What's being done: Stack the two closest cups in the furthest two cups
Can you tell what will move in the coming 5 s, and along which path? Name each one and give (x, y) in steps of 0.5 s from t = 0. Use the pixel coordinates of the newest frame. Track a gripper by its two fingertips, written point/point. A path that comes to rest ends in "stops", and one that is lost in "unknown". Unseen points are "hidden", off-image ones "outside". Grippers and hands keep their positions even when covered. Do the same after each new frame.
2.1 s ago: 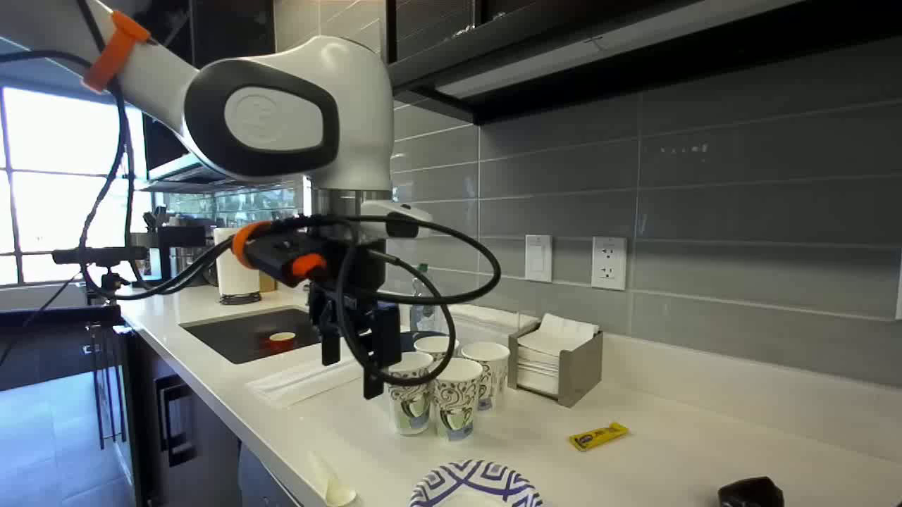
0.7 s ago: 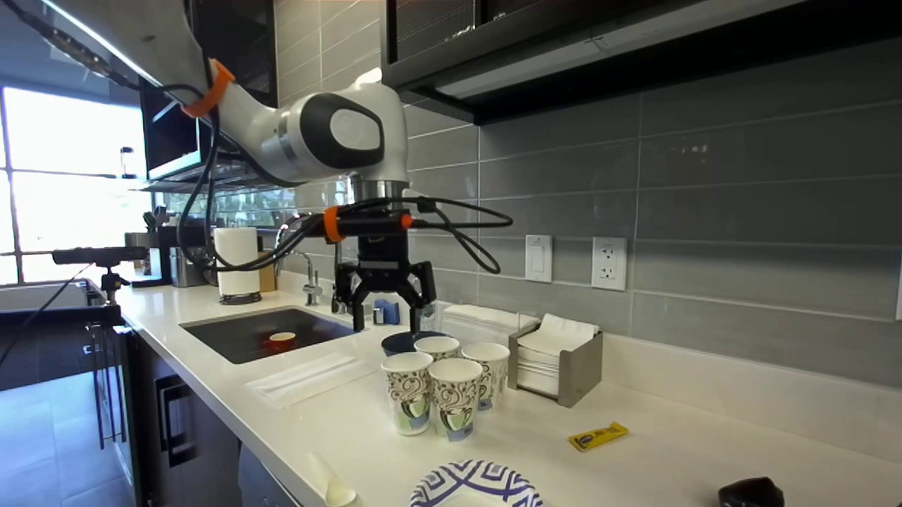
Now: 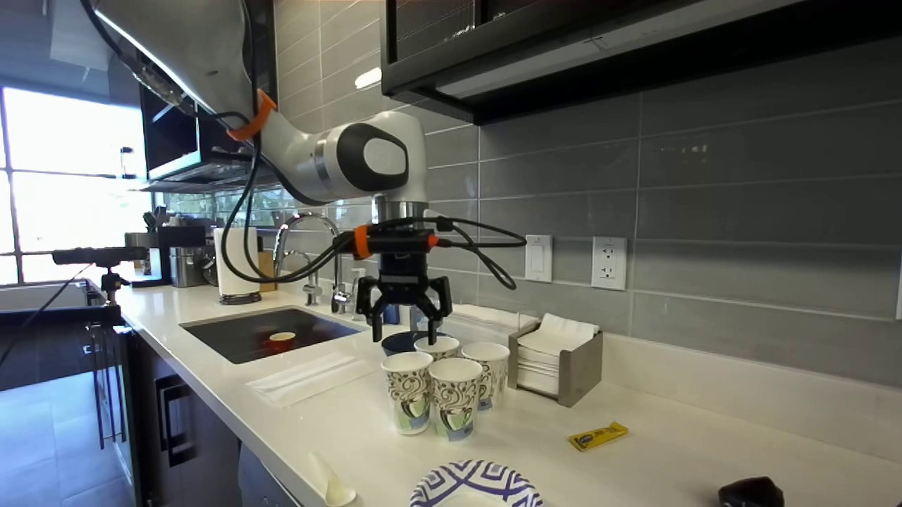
patterned paper cup: (409, 393) (409, 393) (409, 393) (409, 393) (409, 393) (409, 393) (410, 393) (412, 392) (403, 384) (393, 359) (408, 307)
patterned paper cup: (455, 399) (455, 399) (455, 399) (455, 399) (455, 399) (455, 398) (456, 398) (454, 398) (447, 390) (439, 364) (451, 302)
gripper: (431, 343)/(380, 341) (437, 344)/(389, 342) (442, 352)/(394, 349) (446, 357)/(399, 354) (448, 366)/(402, 362) (444, 374)/(415, 372) (434, 376)/(430, 376) (437, 373)/(434, 373) (426, 367)/(424, 367) (417, 339)/(415, 339) (429, 279)/(426, 280)

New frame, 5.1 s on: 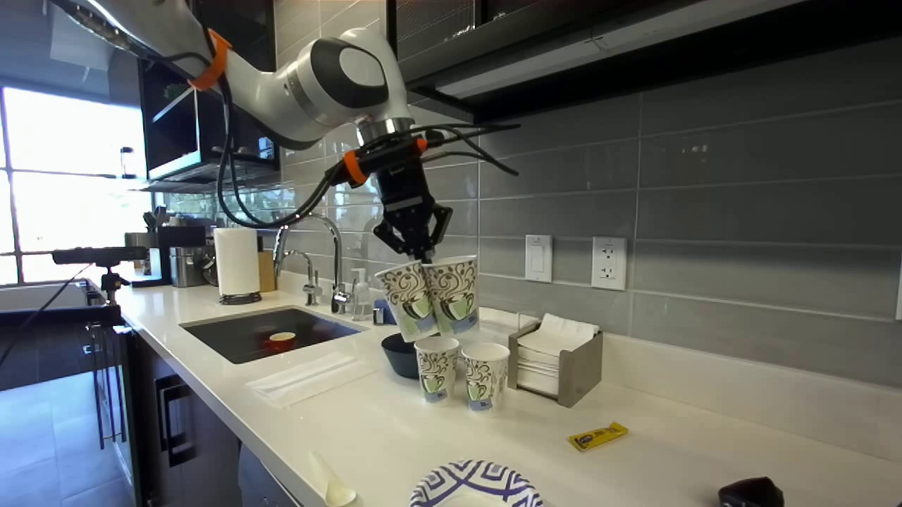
patterned paper cup: (410, 300) (419, 300) (427, 301) (426, 305) (426, 310) (427, 315) (432, 340) (434, 361) stops
patterned paper cup: (452, 293) (460, 294) (466, 295) (465, 302) (465, 309) (467, 314) (470, 316) stops
gripper: (430, 274)/(428, 275) (445, 267)/(443, 268) (445, 279)/(443, 280) (446, 284)/(443, 285) (446, 291)/(444, 292) (447, 295)/(445, 295) (449, 297)/(443, 298) (459, 297)/(434, 299) (449, 298)/(447, 298) (453, 297)/(452, 297) (457, 298)/(455, 298)

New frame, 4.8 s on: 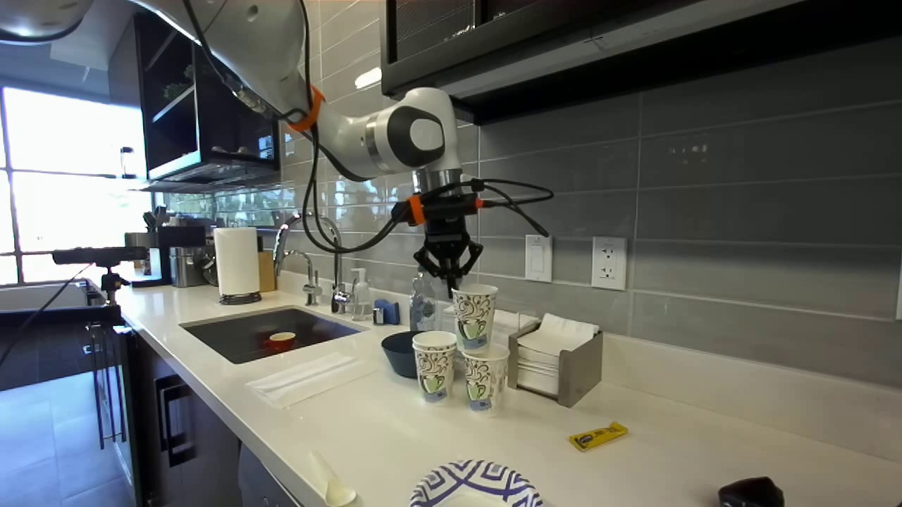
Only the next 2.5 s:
patterned paper cup: (475, 318) (477, 323) (479, 327) (481, 337) (484, 366) (485, 370)
gripper: (456, 298)/(454, 298) (458, 298)/(457, 298) (461, 299)/(459, 299) (466, 308)/(456, 308) (477, 303)/(443, 304) (472, 289)/(427, 292)

